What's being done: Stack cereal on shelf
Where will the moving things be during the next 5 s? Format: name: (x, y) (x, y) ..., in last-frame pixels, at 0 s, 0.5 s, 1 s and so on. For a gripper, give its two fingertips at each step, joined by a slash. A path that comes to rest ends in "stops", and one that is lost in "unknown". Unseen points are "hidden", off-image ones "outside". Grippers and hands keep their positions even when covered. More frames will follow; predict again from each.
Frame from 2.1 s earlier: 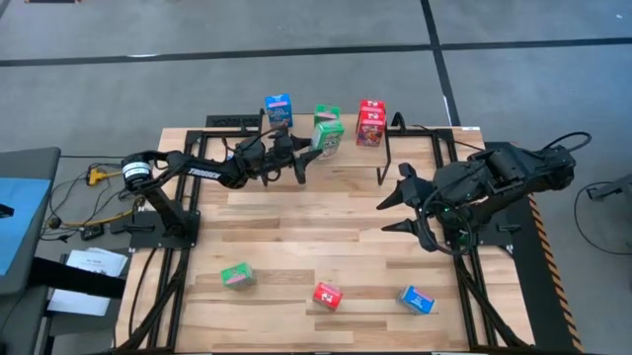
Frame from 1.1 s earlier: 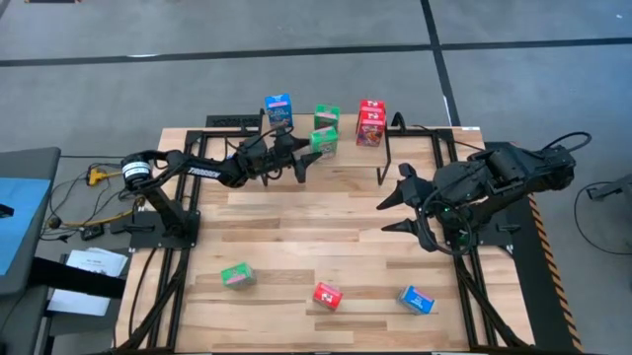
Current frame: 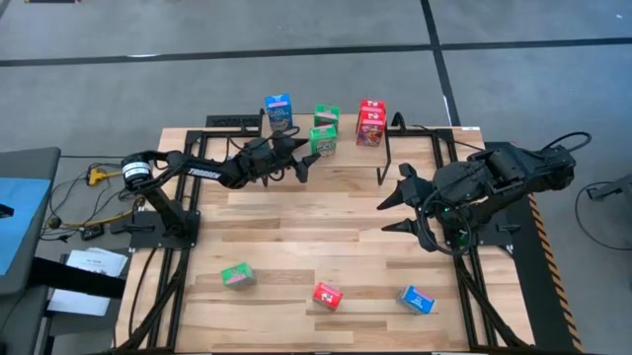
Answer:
robot's left gripper: (309, 140)/(319, 154) (306, 139)/(318, 152) (306, 141)/(317, 155) (291, 139)/(302, 156) (275, 119)/(288, 137) (258, 109)/(273, 128) (231, 122)/(246, 140) (219, 133)/(235, 150) (220, 143)/(233, 160) (226, 148)/(236, 166) (230, 150)/(238, 167)
robot's right gripper: (381, 230)/(377, 209) (381, 230)/(377, 209) (381, 230)/(377, 209) (381, 230)/(377, 209) (382, 231)/(378, 209) (384, 231)/(380, 210) (385, 231)/(381, 210) (385, 231)/(381, 210) (384, 233)/(380, 212) (381, 240)/(377, 220) (382, 246)/(378, 225)

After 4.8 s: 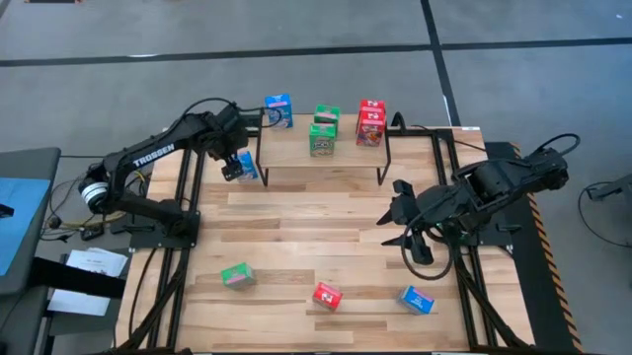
blue cereal box: (243, 167) (243, 167) (243, 167) (243, 167) (243, 167) (242, 166) (236, 160) (233, 148) (255, 136) (276, 129) (279, 131)
robot's left gripper: (227, 149)/(236, 166) (230, 150)/(238, 167) (233, 156)/(241, 173) (235, 159)/(241, 173) (237, 162)/(240, 170) (233, 164)/(236, 172) (229, 158)/(232, 166) (217, 141)/(221, 150) (234, 120)/(238, 131) (262, 126)/(264, 136) (267, 128)/(269, 138)

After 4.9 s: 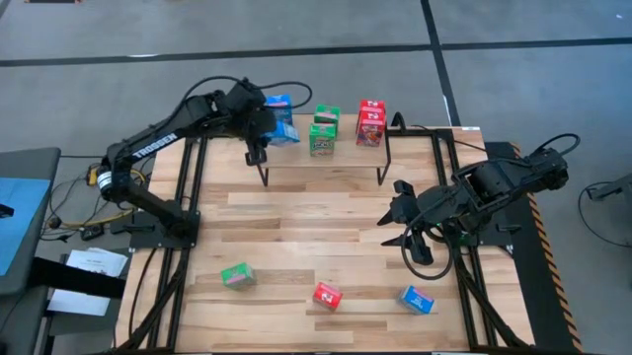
blue cereal box: (279, 131) (278, 132) (276, 133) (274, 133) (272, 137) (272, 140) (272, 141) (272, 141) (273, 140) (276, 139) (281, 138)
robot's left gripper: (268, 129)/(270, 139) (266, 131)/(268, 141) (264, 126)/(266, 137) (264, 128)/(267, 140) (263, 126)/(267, 141) (262, 125)/(266, 140) (257, 127)/(261, 143) (253, 141)/(258, 156) (257, 143)/(263, 157) (262, 135)/(269, 149) (264, 134)/(271, 148)

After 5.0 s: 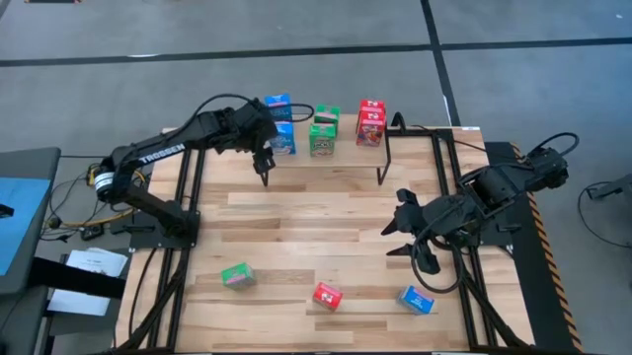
robot's left gripper: (264, 134)/(271, 148) (264, 142)/(271, 156) (284, 153)/(289, 167) (286, 147)/(291, 162) (290, 145)/(296, 160) (286, 141)/(292, 155) (283, 140)/(289, 154) (286, 145)/(292, 160) (284, 154)/(290, 169) (276, 167)/(282, 184) (271, 181)/(276, 198)

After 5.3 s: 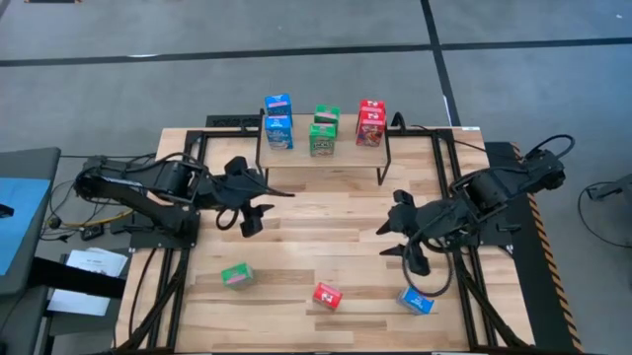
robot's left gripper: (269, 187)/(274, 205) (268, 189)/(273, 206) (266, 189)/(272, 206) (263, 189)/(269, 205) (262, 189)/(269, 205) (262, 188)/(269, 203) (262, 187)/(269, 202) (261, 178)/(269, 193) stops
robot's right gripper: (380, 254)/(377, 233) (366, 235)/(368, 216) (365, 239)/(366, 219) (350, 250)/(355, 232) (337, 273)/(344, 258) (329, 291)/(336, 277) (326, 294)/(333, 279) (332, 286)/(337, 270) (337, 287)/(342, 271) stops

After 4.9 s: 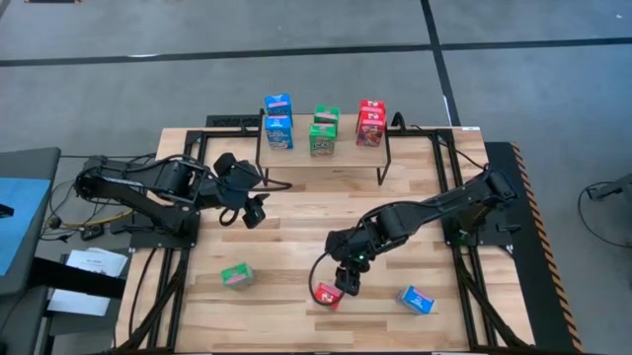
robot's right gripper: (337, 283)/(342, 267) (336, 281)/(341, 266) (332, 278)/(339, 263) (329, 290)/(335, 274) (329, 294)/(336, 278) (327, 296)/(335, 279) (326, 299)/(334, 283) (326, 304)/(334, 287) (326, 309)/(333, 292) (329, 307)/(336, 290) (331, 298)/(338, 282)

